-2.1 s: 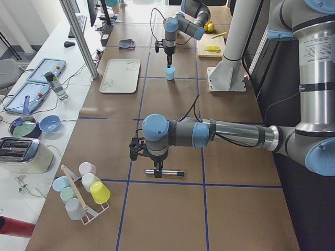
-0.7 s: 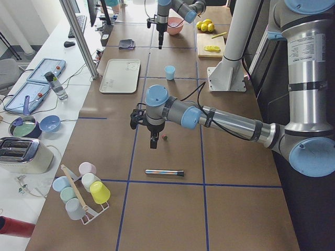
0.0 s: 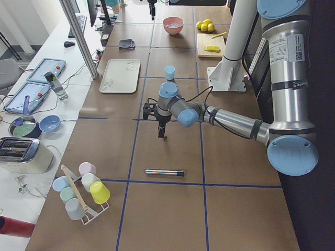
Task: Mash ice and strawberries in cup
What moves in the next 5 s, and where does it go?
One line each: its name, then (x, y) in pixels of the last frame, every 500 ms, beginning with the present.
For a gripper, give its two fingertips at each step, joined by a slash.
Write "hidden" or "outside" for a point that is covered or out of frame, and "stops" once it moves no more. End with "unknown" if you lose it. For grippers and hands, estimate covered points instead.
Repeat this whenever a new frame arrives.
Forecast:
small red strawberry: (164, 137) (164, 137) (164, 137) (164, 137) (164, 137) (164, 137) (166, 134) (167, 129) (168, 118) (163, 85) (165, 71)
robot's left gripper: (160, 137)/(161, 124) (162, 139)/(162, 127) (162, 140)/(163, 128) (162, 141)/(163, 130) (163, 142)/(164, 131) (164, 142)/(164, 131) (165, 140)/(165, 134) (167, 134)/(167, 129) (165, 115)/(165, 111) (163, 84)/(162, 80) (164, 72)/(163, 69)
robot's right gripper: (152, 21)/(151, 15) (155, 11)/(153, 6) (156, 10)/(154, 5) (156, 11)/(155, 5) (157, 11)/(155, 6) (157, 11)/(155, 6) (157, 11)/(155, 6) (157, 11)/(155, 6) (158, 9)/(156, 4) (162, 5)/(161, 1) (167, 4)/(166, 1)

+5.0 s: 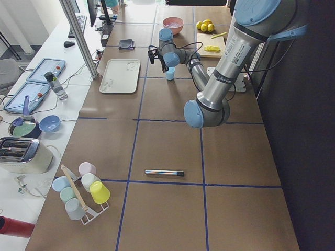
robot's left gripper: (165, 72)/(163, 68) (167, 70)/(166, 66) (168, 68)/(167, 65) (168, 69)/(167, 65) (169, 70)/(168, 65) (172, 71)/(169, 60) (168, 76)/(165, 65) (156, 93)/(156, 82) (145, 117)/(148, 105) (140, 141)/(144, 127) (144, 160)/(147, 145)

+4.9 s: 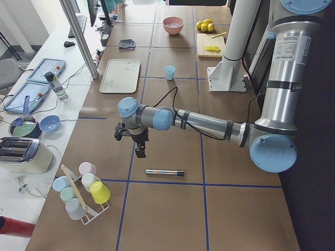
metal muddler with black tip: (164, 172) (164, 172) (164, 172) (164, 172) (164, 172) (164, 172) (164, 171) (164, 171) (162, 167) (152, 145) (143, 124)
robot's left gripper: (144, 156)/(147, 141) (144, 172)/(147, 156) (148, 176)/(149, 160) (152, 177)/(152, 162) (155, 179)/(156, 164) (157, 180)/(158, 165) (158, 180)/(159, 167) (158, 178)/(159, 169) (157, 172)/(157, 167) (149, 150)/(150, 146) (132, 118)/(134, 114)

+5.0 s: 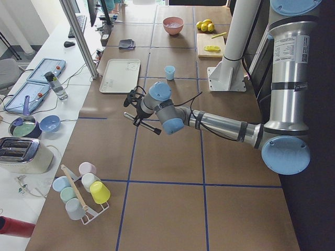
metal muddler with black tip: (142, 123) (142, 96) (142, 69) (151, 63) (160, 57) (166, 53) (166, 55) (166, 57) (166, 58) stops
robot's left gripper: (131, 116)/(133, 112) (124, 85)/(127, 82) (135, 66)/(138, 63) (148, 49)/(151, 46) (155, 52)/(159, 49) (162, 49)/(165, 47) (161, 52)/(165, 50) (162, 52)/(165, 50) (161, 54)/(164, 51) (163, 55)/(166, 53) (163, 57)/(166, 54)

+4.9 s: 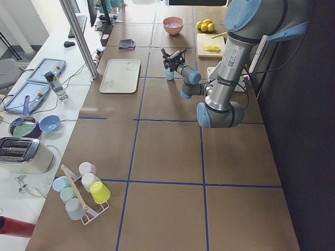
metal muddler with black tip: (167, 61) (166, 60) (166, 59) (164, 57) (157, 56) (150, 55) (144, 68) (139, 100) (137, 129) (143, 145) (149, 161)
robot's left gripper: (163, 56)/(166, 54) (162, 57)/(165, 55) (162, 58)/(165, 55) (162, 50)/(165, 48) (159, 42)/(162, 40) (146, 49)/(148, 46) (124, 68)/(126, 64) (118, 100)/(119, 96) (132, 135)/(133, 130) (140, 157)/(141, 152) (143, 166)/(144, 161)

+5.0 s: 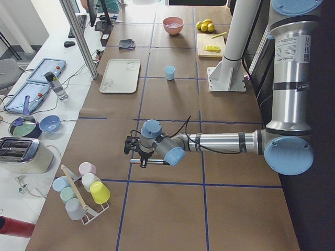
metal muddler with black tip: (150, 162) (155, 169) (160, 167) (163, 168) (165, 171) stops
robot's left gripper: (144, 166)/(144, 161) (148, 172)/(149, 168) (154, 170)/(154, 165) (157, 174)/(158, 169) (159, 175)/(159, 171) (158, 178)/(160, 166) (158, 172)/(161, 157) (154, 169)/(158, 154) (155, 174)/(160, 157) (159, 189)/(162, 170) (156, 190)/(158, 170)

